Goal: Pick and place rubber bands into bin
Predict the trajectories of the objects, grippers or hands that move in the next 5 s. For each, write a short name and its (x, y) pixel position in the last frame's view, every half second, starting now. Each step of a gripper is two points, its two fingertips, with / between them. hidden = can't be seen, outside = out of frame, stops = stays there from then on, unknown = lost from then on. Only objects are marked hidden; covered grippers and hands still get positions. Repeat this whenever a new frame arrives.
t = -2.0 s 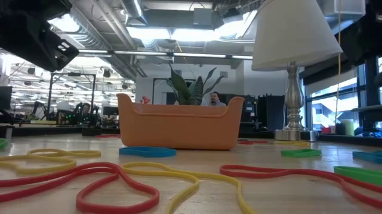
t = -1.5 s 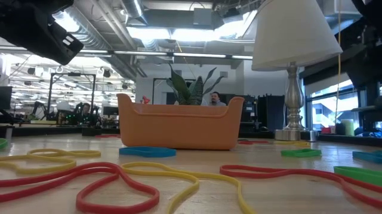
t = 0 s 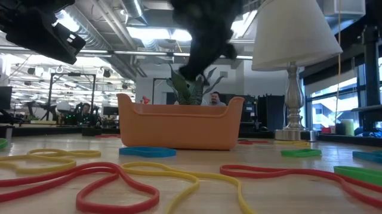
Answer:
green rubber band: (2, 144) (2, 144) (2, 144) (2, 144) (2, 144) (2, 144) (2, 127) (3, 109) (75, 63) (147, 75) hidden
robot's left gripper: (74, 62)/(73, 62) (74, 62)/(73, 62) (73, 62)/(73, 62) (73, 62)/(73, 62) (74, 53)/(74, 53) (21, 86)/(19, 85) (5, 131)/outside outside (82, 45)/(82, 45) (164, 71)/(164, 71) (156, 127)/(156, 127)
robot's right gripper: (189, 78)/(189, 79) (208, 124)/(210, 124) (201, 116)/(209, 115) (207, 76)/(213, 77) (264, 44)/(264, 45) (310, 67)/(310, 68) (313, 70)/(312, 71) (311, 67)/(311, 68) (311, 67)/(311, 68) (308, 61)/(307, 62) (309, 59)/(308, 60)

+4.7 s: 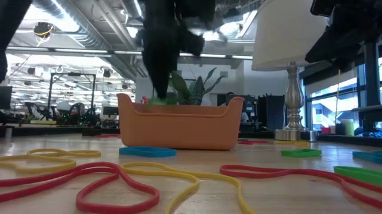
red rubber band: (109, 136) (109, 136) (109, 136) (109, 136) (109, 136) (109, 136) (109, 136) (109, 136) (107, 136) (126, 99) (162, 64)
robot's left gripper: (161, 101)/(161, 101) (157, 128)/(156, 128) (160, 113)/(160, 112) (160, 62)/(161, 60) (130, 79)/(130, 79) (130, 91)/(130, 91) (126, 103)/(126, 103) (115, 135)/(117, 136) (113, 137)/(113, 137) (127, 95)/(127, 95) (167, 51)/(167, 51)
robot's right gripper: (307, 59)/(307, 61) (309, 59)/(309, 60) (311, 66)/(311, 67) (312, 74)/(312, 75) (302, 71)/(302, 72) (285, 77)/(285, 78) (272, 83)/(272, 84) (268, 86)/(269, 87) stops

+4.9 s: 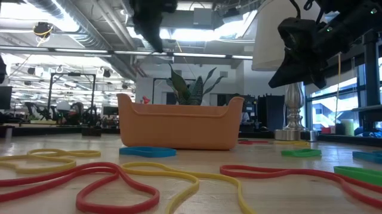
red rubber band: (159, 58) (175, 85) hidden hidden hidden hidden hidden hidden hidden hidden hidden
yellow rubber band: (191, 184) (191, 184) (191, 184) (191, 184) (191, 184) (191, 184) (191, 184) (192, 184) (193, 184) (199, 165) (212, 86)
robot's left gripper: (161, 54)/(161, 54) (180, 76)/(180, 76) (175, 116)/(177, 116) (176, 77)/(181, 75) (133, 71)/(133, 71) (72, 77)/(72, 77) (64, 74)/(64, 74) stops
robot's right gripper: (268, 86)/(269, 87) (272, 87)/(272, 88) (274, 87)/(274, 88) (275, 88)/(275, 89) (271, 57)/(271, 57) (255, 25)/(255, 25) (187, 89)/(190, 92) (171, 129)/(189, 130) (182, 198)/(197, 184) (197, 172)/(197, 172) (196, 16)/(196, 16)

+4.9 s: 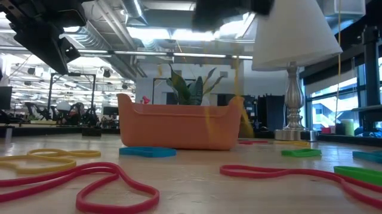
yellow rubber band: (215, 89) (202, 71) (192, 101) hidden hidden hidden hidden hidden hidden hidden hidden
green rubber band: hidden hidden hidden hidden hidden hidden hidden hidden hidden (181, 84) (189, 72)
robot's left gripper: (64, 74)/(64, 74) (65, 74)/(65, 74) (66, 74)/(65, 73) (66, 73)/(65, 73) (81, 76)/(81, 76) (107, 90)/(107, 90) (130, 115)/(132, 115) (139, 135)/(142, 135) (144, 135)/(144, 135) (172, 86)/(172, 86) (191, 60)/(191, 60)
robot's right gripper: (198, 37)/(198, 37) (194, 29)/(194, 29) (202, 100)/(202, 100) (198, 109)/(201, 110) (218, 80)/(219, 81) (278, 73)/(278, 74) (291, 89)/(291, 90) (292, 89)/(292, 90) (291, 89)/(291, 90) (294, 94)/(294, 95) (294, 94)/(294, 95)

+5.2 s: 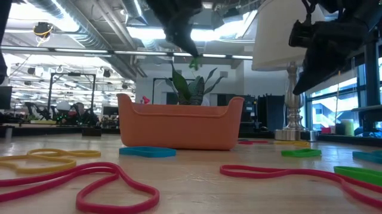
green rubber band: (195, 63) (183, 86) (171, 109) hidden hidden hidden hidden hidden hidden hidden hidden
red rubber band: (310, 180) (310, 180) (310, 180) (310, 180) (310, 180) (310, 180) (310, 180) (310, 180) (310, 180) (309, 180) (274, 109)
robot's left gripper: (196, 58)/(196, 58) (203, 80)/(203, 80) (169, 114)/(169, 114) (166, 108)/(172, 108) (167, 54)/(174, 49) (138, 59)/(138, 59) (84, 53)/(84, 53) (51, 80)/(51, 80) (44, 87)/(44, 87) stops
robot's right gripper: (294, 94)/(294, 95) (295, 96)/(295, 96) (299, 98)/(298, 98) (292, 93)/(292, 93) (277, 78)/(277, 78) (285, 67)/(285, 67) (288, 44)/(288, 44) (258, 73)/(259, 75) (293, 150)/(286, 148) (291, 191)/(289, 188) (256, 61)/(256, 61)

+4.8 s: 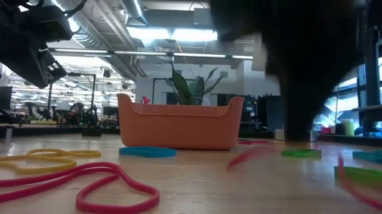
red rubber band: (309, 163) (221, 29) (190, 74) (183, 98) hidden hidden hidden hidden hidden hidden hidden
black rubber band: (91, 132) (91, 132) (91, 132) (91, 132) (91, 132) (91, 132) (91, 132) (91, 132) (91, 132) (90, 132) (115, 92)
robot's left gripper: (42, 87)/(42, 87) (43, 87)/(43, 87) (44, 86)/(43, 86) (44, 86)/(44, 86) (47, 87)/(47, 86) (77, 70)/(77, 70) (84, 73)/(84, 72) (76, 91)/(80, 91) (87, 122)/(88, 123) (87, 139)/(86, 140) (112, 97)/(112, 97)
robot's right gripper: (291, 147)/(291, 147) (215, 22)/(215, 22) (172, 54)/(172, 54) (179, 96)/(182, 97) (183, 91)/(191, 94) (218, 34)/(219, 40) (303, 45)/(300, 53) (296, 45)/(294, 54) (277, 45)/(278, 53) (275, 46)/(277, 54) (272, 58)/(274, 65)

